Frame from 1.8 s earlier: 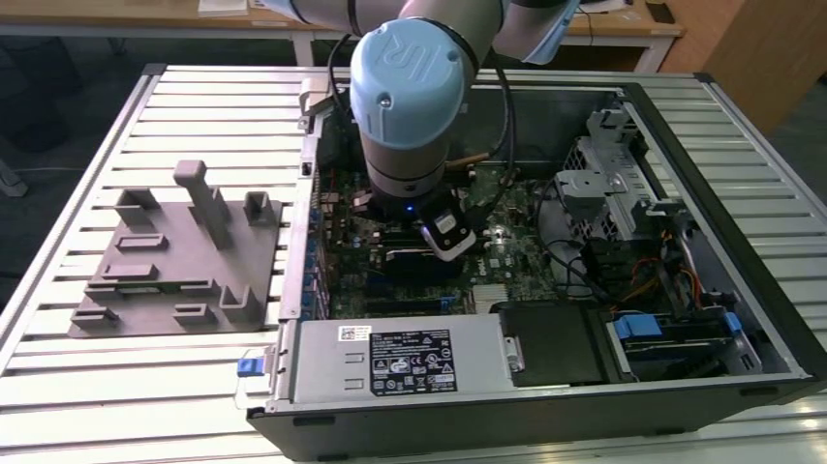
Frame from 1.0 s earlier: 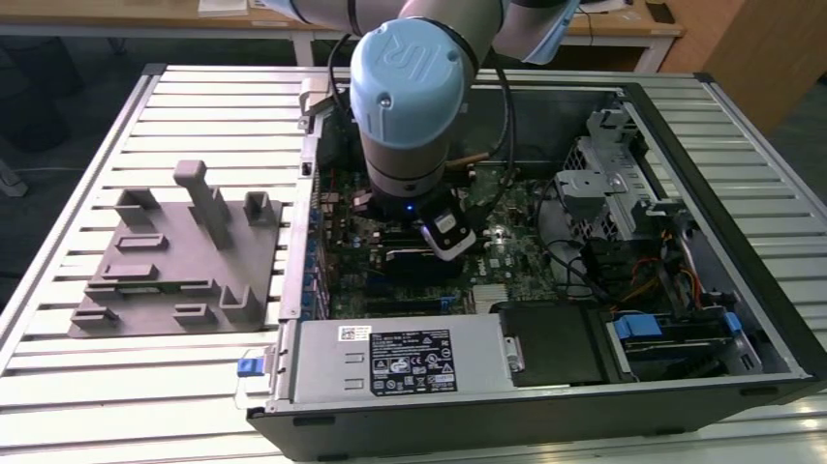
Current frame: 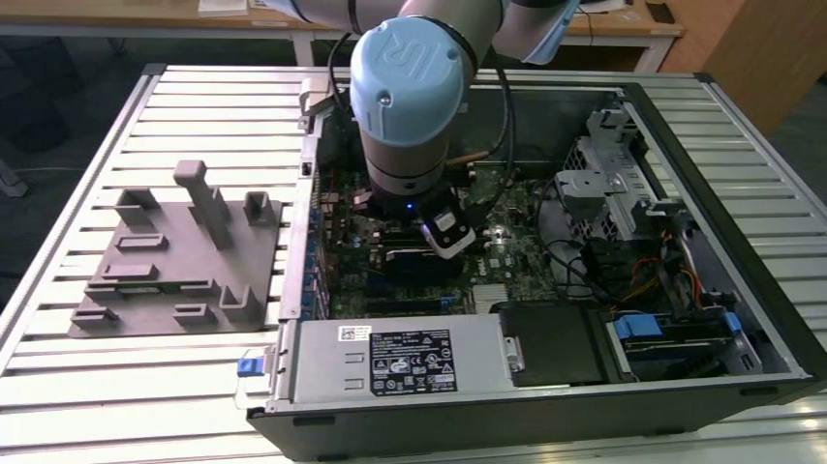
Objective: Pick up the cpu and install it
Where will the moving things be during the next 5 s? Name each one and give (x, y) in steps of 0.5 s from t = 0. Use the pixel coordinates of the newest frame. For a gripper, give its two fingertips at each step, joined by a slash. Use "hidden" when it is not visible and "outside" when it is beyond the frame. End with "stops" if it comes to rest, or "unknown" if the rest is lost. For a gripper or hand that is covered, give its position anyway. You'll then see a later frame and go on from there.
gripper: (406, 220)/(406, 220) (406, 221)/(406, 221) (406, 219)/(406, 219) (406, 212)/(406, 212) (407, 206)/(406, 206) (407, 211)/(407, 211) (412, 214)/(411, 215) (421, 212)/(420, 212) (426, 209)/(426, 209) (433, 207)/(432, 207) (438, 206)/(438, 206)

